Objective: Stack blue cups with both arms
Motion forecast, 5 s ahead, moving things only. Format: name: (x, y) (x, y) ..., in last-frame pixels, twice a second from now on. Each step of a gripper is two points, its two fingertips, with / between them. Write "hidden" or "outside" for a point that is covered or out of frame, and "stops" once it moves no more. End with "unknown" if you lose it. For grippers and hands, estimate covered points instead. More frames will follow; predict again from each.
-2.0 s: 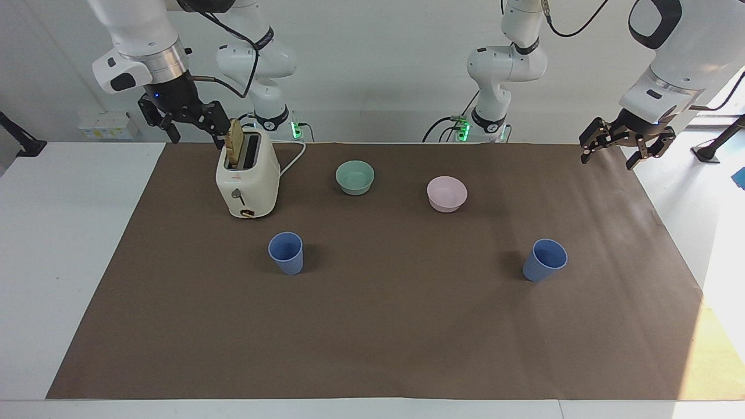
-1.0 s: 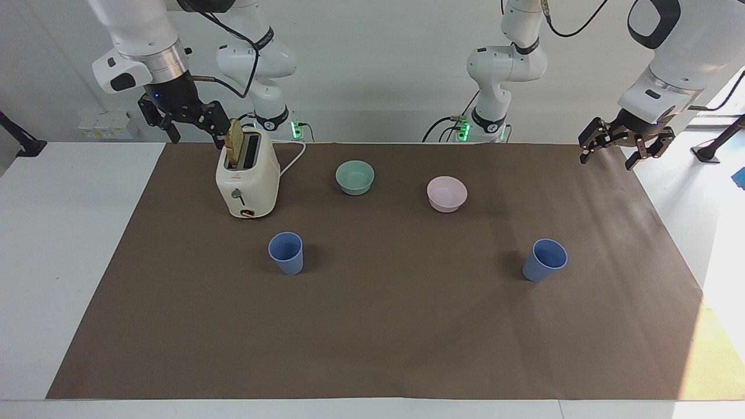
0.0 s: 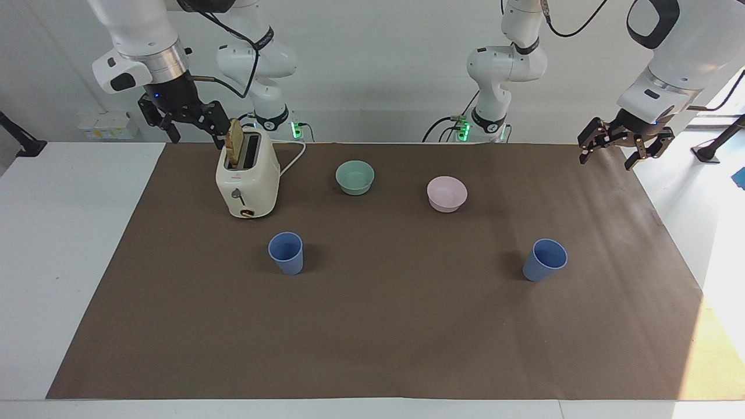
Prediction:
robot's left gripper: (585, 161)/(627, 166) (585, 161)/(627, 166) (585, 161)/(627, 166) (585, 161)/(628, 166) (585, 162)/(628, 167) (586, 165)/(629, 171) (586, 192)/(629, 197) (579, 229)/(621, 234) (562, 248)/(602, 254) (551, 252)/(588, 258) (548, 253)/(583, 258)

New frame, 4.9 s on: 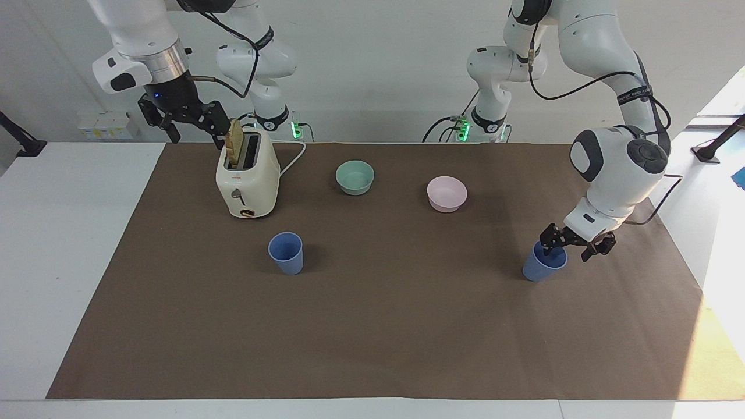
blue cup: (545, 260) (545, 260) (542, 257) (535, 255) (491, 252) (434, 239) (403, 228) (393, 225) stops
robot's left gripper: (548, 254)/(584, 259) (545, 256)/(576, 259) (554, 258)/(561, 259) (551, 256)/(552, 257) (504, 253)/(505, 253) (449, 241)/(451, 241) (409, 228)/(411, 228) (402, 222)/(407, 223) (400, 218)/(429, 221) (464, 205)/(499, 210) (544, 193)/(584, 198)
robot's right gripper: (178, 141)/(220, 146) (178, 141)/(220, 146) (178, 141)/(220, 146) (178, 141)/(220, 146) (178, 141)/(220, 146) (178, 141)/(220, 146) (178, 141)/(220, 146) (178, 141)/(220, 146) (179, 141)/(220, 146) (183, 146)/(223, 151) (216, 181)/(253, 183)

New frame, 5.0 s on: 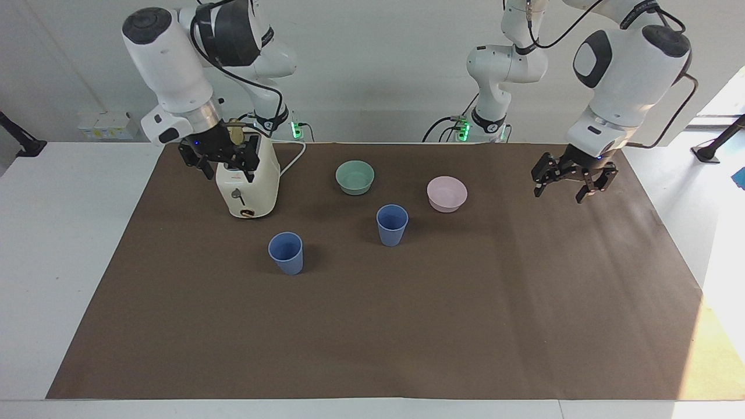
blue cup: (286, 253) (286, 253) (286, 253) (285, 251) (287, 249) (297, 236) (361, 202) (403, 180) (399, 192) (394, 201) (390, 207)
robot's left gripper: (539, 195)/(578, 200) (581, 168)/(624, 170) (579, 165)/(620, 168) stops
robot's right gripper: (212, 176)/(249, 179) (242, 219)/(275, 222) (251, 233)/(283, 236) (259, 243)/(290, 246) (269, 246)/(285, 248) (273, 236)/(275, 236) (342, 199)/(343, 200) (391, 173)/(393, 173) (382, 186)/(383, 186) (378, 196)/(379, 196) (374, 202)/(376, 202)

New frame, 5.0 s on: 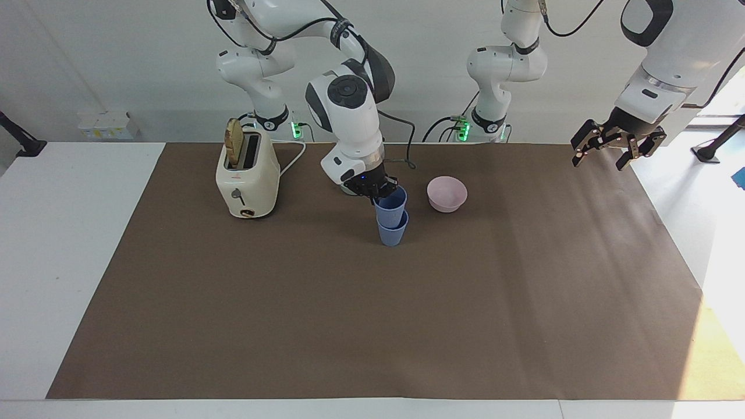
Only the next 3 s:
robot's right gripper: (374, 202)/(375, 203) (363, 205)/(386, 207) (327, 195)/(362, 198) (233, 167)/(273, 168) (190, 141)/(234, 140) (208, 152)/(250, 150) (204, 152)/(247, 150)

